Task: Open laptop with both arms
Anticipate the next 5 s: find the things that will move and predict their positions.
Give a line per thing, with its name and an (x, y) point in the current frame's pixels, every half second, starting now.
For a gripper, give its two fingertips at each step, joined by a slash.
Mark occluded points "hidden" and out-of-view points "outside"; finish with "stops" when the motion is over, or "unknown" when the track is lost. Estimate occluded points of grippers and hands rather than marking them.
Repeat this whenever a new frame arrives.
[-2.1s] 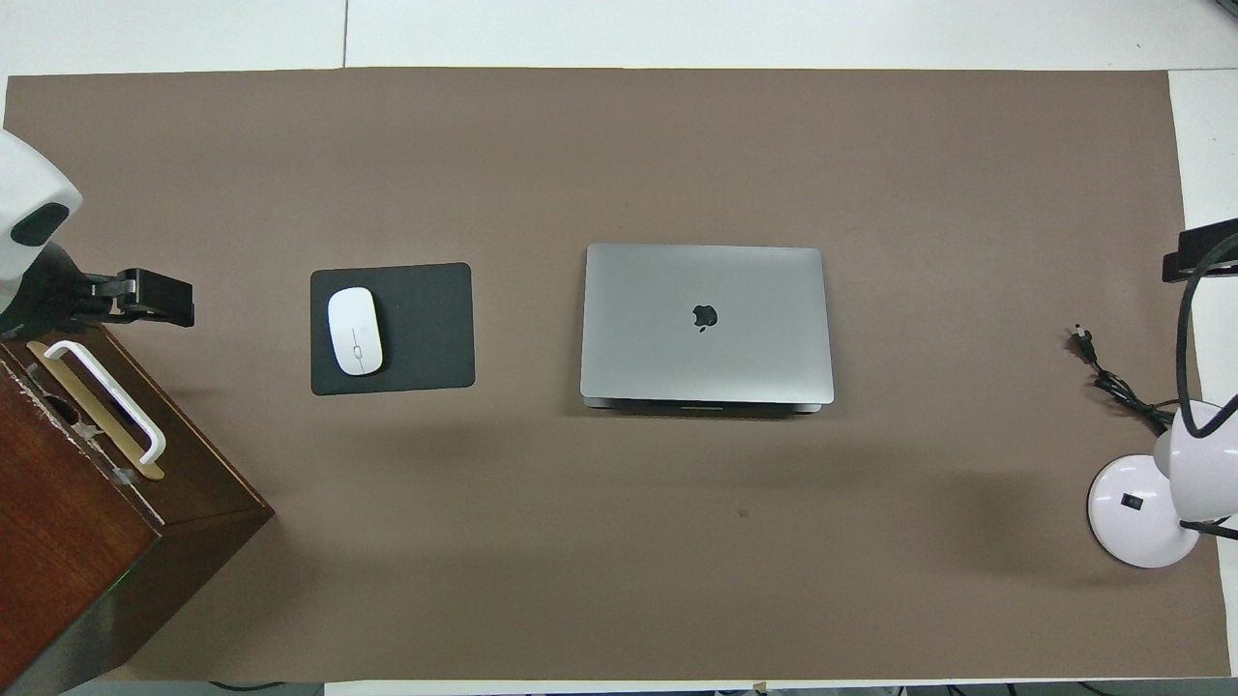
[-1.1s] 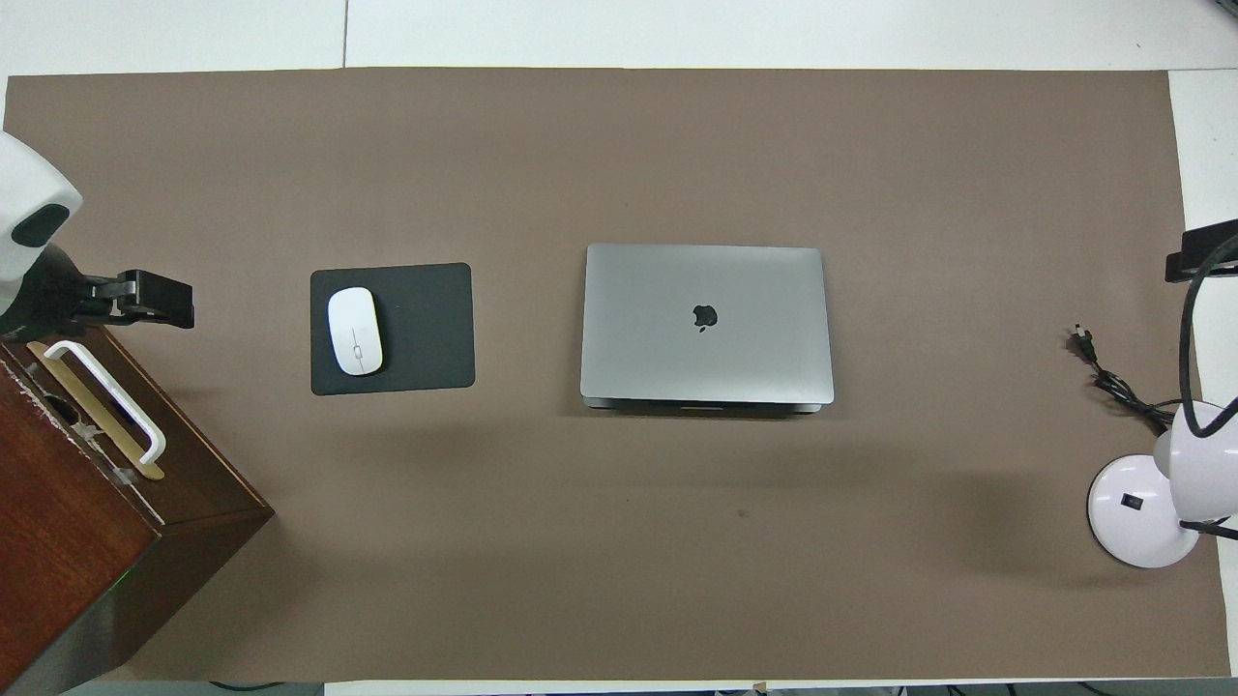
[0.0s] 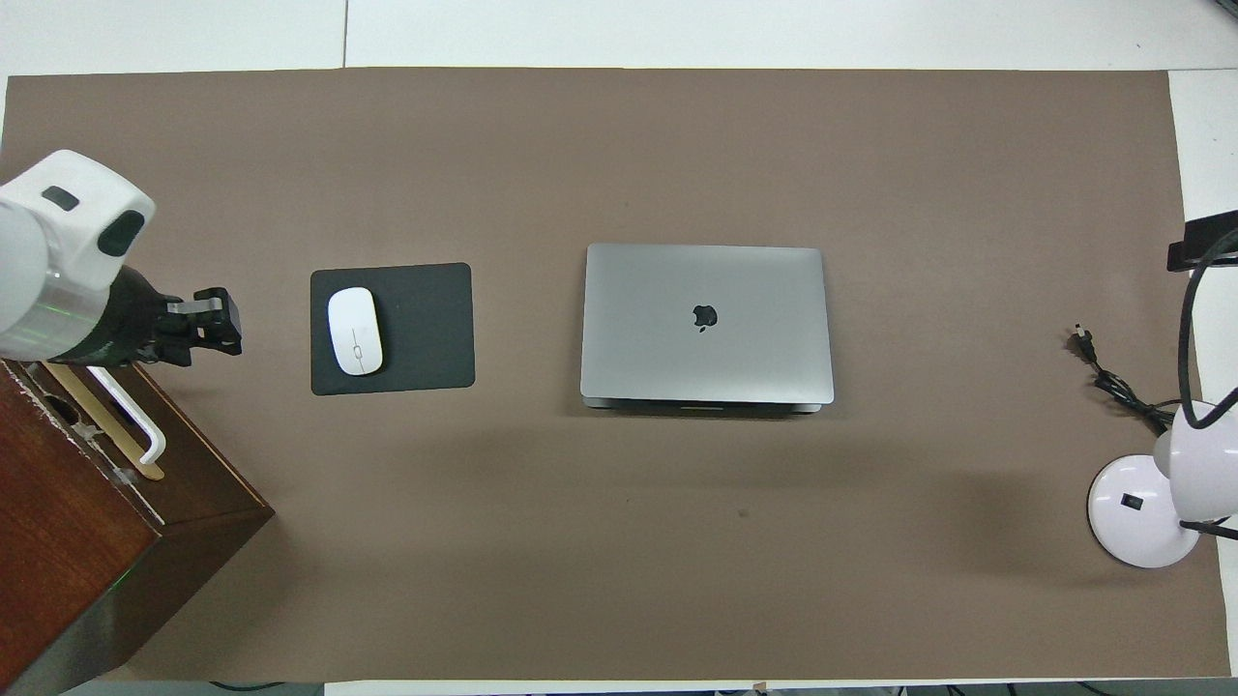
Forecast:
robot's left gripper: (232, 340)/(181, 353) (250, 362)/(249, 363) (285, 378)/(285, 378) (356, 371)/(356, 372) (410, 375)/(410, 376) (455, 367)/(455, 368) (516, 381)/(517, 381) (526, 383)/(526, 383) (575, 397)/(576, 398) (589, 401)/(589, 402) (592, 390)/(592, 391)
robot's right gripper: outside/(1181, 255) outside/(1153, 239) (1159, 237)/(1056, 214) (1106, 238)/(1016, 202) (1018, 243)/(946, 190) (908, 265)/(857, 195) (843, 298)/(806, 219) (782, 326)/(754, 248) (748, 370)/(724, 295) (753, 407)/(728, 336) (758, 412)/(735, 342)

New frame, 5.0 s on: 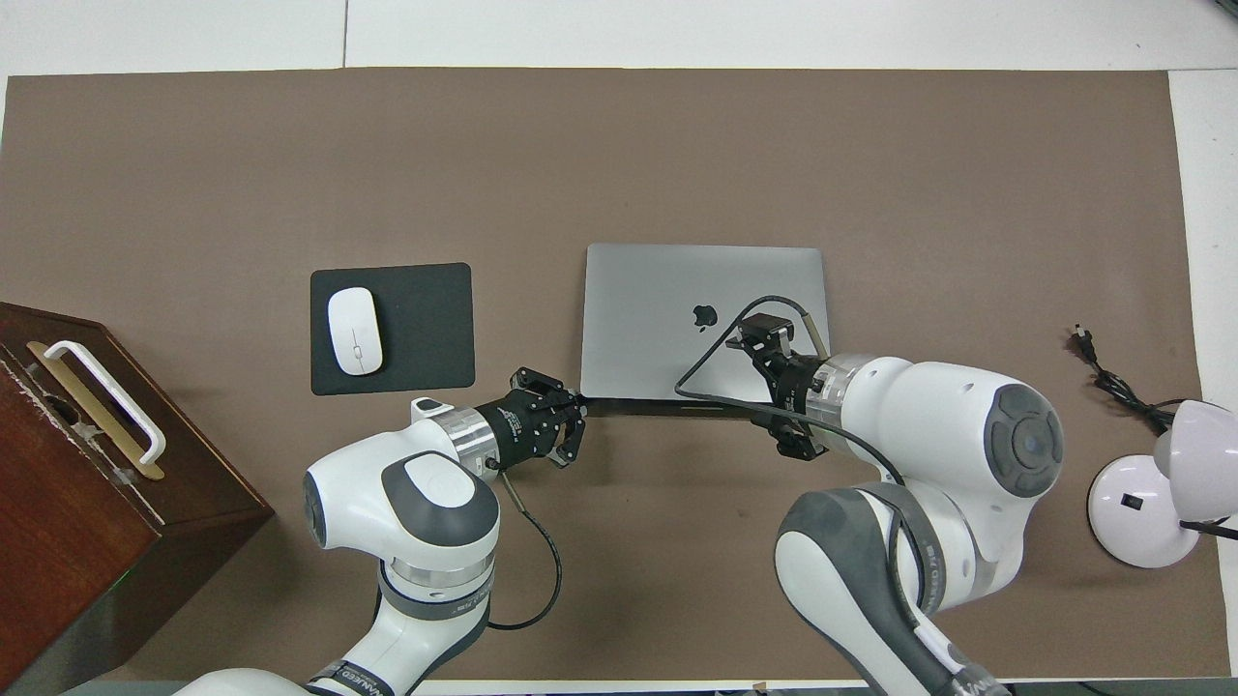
robot's right gripper: (757, 412)/(733, 342) (763, 416)/(741, 348) (764, 415)/(743, 349) (768, 409)/(746, 344) (770, 403)/(748, 340) (769, 398)/(747, 335) (766, 389)/(744, 325) (761, 364)/(741, 298) (763, 329)/(744, 259) (761, 286)/(744, 213) (765, 246)/(750, 170)

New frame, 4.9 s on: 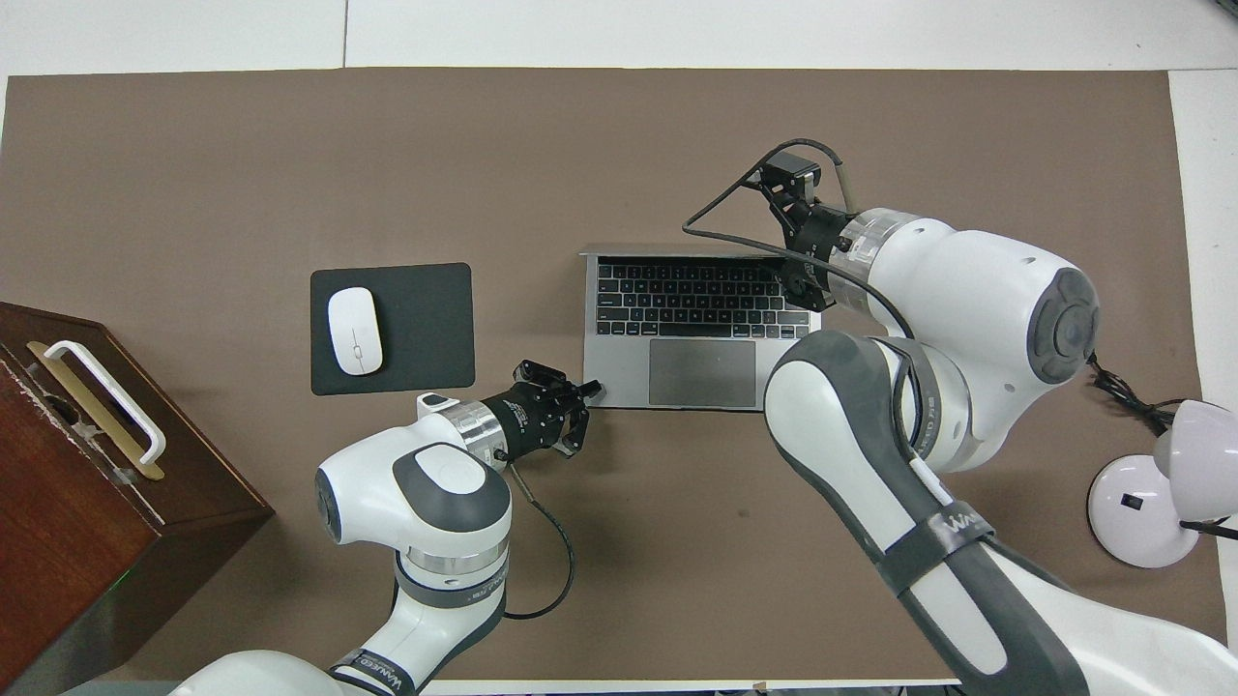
silver laptop: (704, 325) (706, 307) stops
robot's left gripper: (594, 382)/(595, 382) (594, 382)/(595, 382) (594, 382)/(595, 382) (594, 382)/(595, 382) (594, 382)/(594, 382) (581, 373)/(582, 373) (560, 338)/(560, 338) (521, 303)/(521, 304) (456, 245)/(456, 246) (393, 195)/(393, 196) (358, 188)/(358, 189)
robot's right gripper: (765, 256)/(749, 181) (771, 218)/(759, 138) (789, 205)/(779, 125) (798, 200)/(787, 121) (784, 193)/(773, 109) (814, 189)/(809, 91) (916, 170)/(896, 79) (998, 196)/(947, 131) (1085, 226)/(1014, 182) (1142, 251)/(1058, 219) (1191, 257)/(1092, 232)

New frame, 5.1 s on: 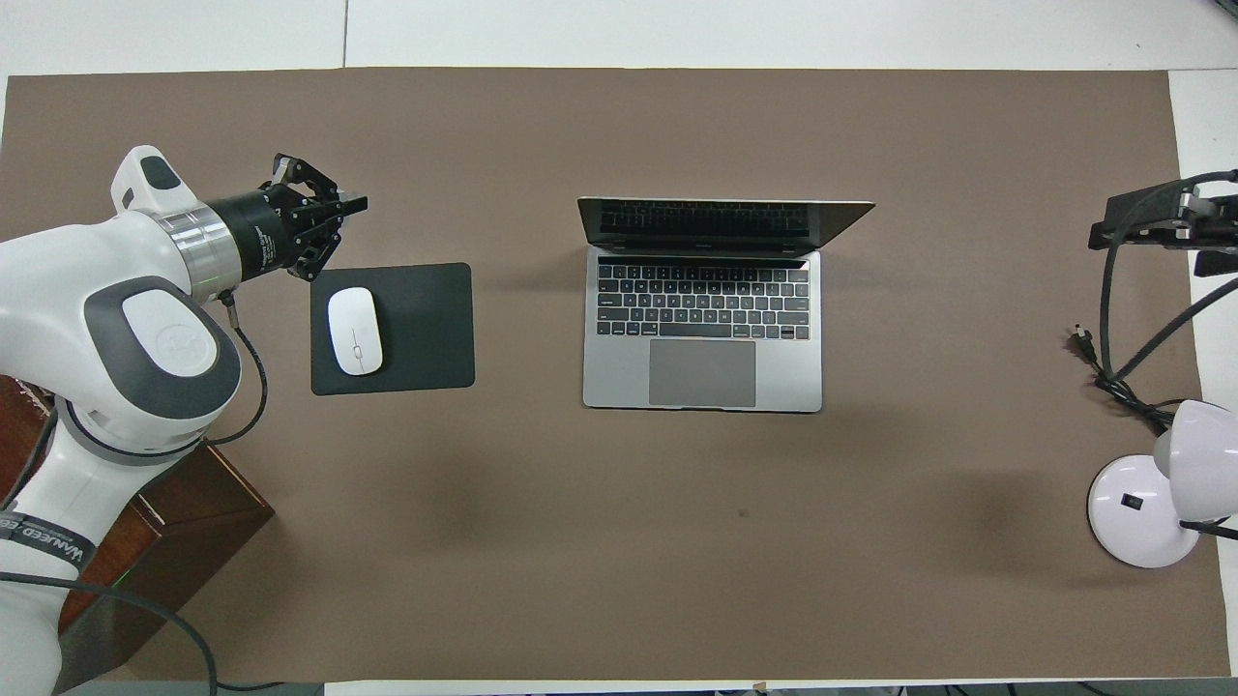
robot's left gripper: (356, 198)/(356, 198) (319, 267)/(319, 267) (276, 293)/(275, 294) (257, 281)/(232, 305) (251, 256)/(187, 314) (196, 286)/(113, 331) (194, 305)/(100, 338) (232, 315)/(135, 341) (197, 321)/(97, 340) (185, 320)/(85, 340) (185, 317)/(86, 336)
robot's right gripper: (1201, 259)/(1101, 235) outside/(1140, 262) outside/(1144, 277) outside/(1149, 278) outside/(1152, 283) outside/(1157, 286) outside/(1172, 286) outside/(1175, 285) outside/(1175, 289) stops

